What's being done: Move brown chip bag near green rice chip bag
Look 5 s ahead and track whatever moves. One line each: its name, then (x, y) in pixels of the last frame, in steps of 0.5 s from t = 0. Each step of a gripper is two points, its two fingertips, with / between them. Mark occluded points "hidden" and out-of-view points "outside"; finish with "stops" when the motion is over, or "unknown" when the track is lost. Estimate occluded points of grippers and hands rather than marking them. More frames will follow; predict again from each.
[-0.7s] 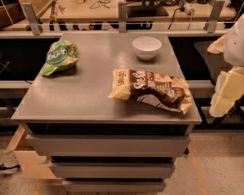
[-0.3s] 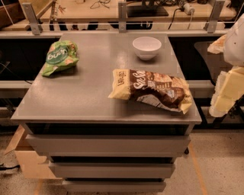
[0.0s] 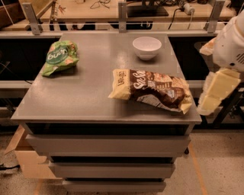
brown chip bag: (151, 90) (151, 90) (151, 90) (151, 91) (150, 92) (150, 81) (146, 74) (134, 61) (111, 42) (88, 30) (74, 30)
robot gripper: (202, 112)/(201, 51) (172, 112)/(179, 59) (156, 107)/(164, 66) (147, 101)/(153, 73) (138, 95)/(142, 81) (144, 77)/(146, 70) (143, 68)/(145, 63) (134, 55)/(136, 50) (113, 36)/(115, 30) (89, 24)/(91, 19) (75, 24)/(77, 19)

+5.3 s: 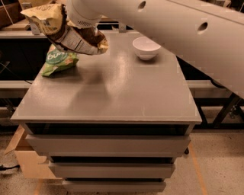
brown chip bag: (67, 30) (70, 35) (74, 39) (77, 43) (80, 46) (81, 47) stops
robot gripper: (69, 25)/(71, 20) (72, 31)/(74, 26) (75, 36)/(77, 31) (79, 41)/(80, 36) (82, 44)/(83, 40) (82, 46)/(83, 41) (82, 46)/(83, 41) (83, 49)/(83, 40) (86, 61)/(84, 35) (94, 65)/(91, 29) (108, 66)/(106, 29)

